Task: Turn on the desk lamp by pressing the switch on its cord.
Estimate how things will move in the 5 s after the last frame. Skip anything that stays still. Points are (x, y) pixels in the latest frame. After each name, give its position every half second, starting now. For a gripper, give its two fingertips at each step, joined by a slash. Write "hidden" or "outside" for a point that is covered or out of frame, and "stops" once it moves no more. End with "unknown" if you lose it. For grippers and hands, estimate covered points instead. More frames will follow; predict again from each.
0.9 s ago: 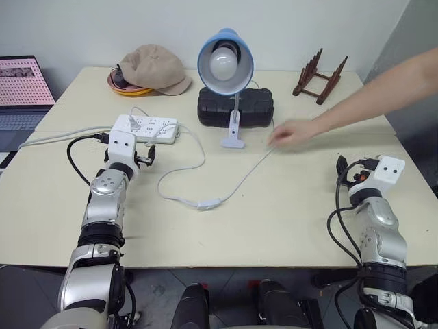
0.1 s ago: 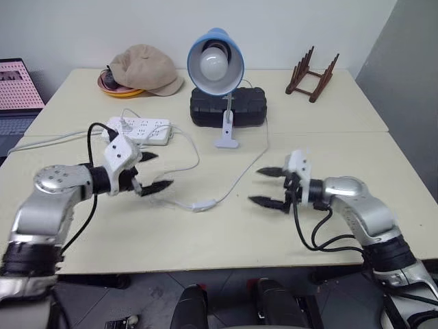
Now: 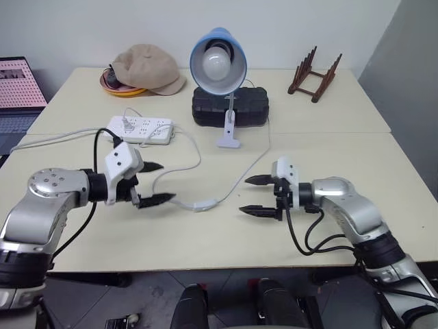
white inline cord switch: (205, 205) (206, 204) (206, 204) (216, 184) (245, 165) (245, 164) (247, 166) (250, 166) (250, 167) (264, 164) (265, 178)
left gripper: (164, 167)/(176, 195) (169, 191)/(177, 223) (169, 188)/(178, 221) (174, 181)/(185, 210) (229, 164)/(240, 177) (237, 165)/(248, 175) (240, 165)/(247, 172) (241, 163)/(245, 167) (237, 163)/(242, 164) (190, 156)/(201, 175) (187, 156)/(201, 183)
right gripper: (244, 181)/(238, 208) (214, 189)/(214, 217) (211, 197)/(211, 212) (224, 185)/(222, 193) (254, 173)/(248, 179) (253, 173)/(248, 179) (255, 174)/(250, 180) (257, 174)/(252, 181) (256, 176)/(250, 183) (271, 169)/(268, 177) (272, 170)/(270, 188)

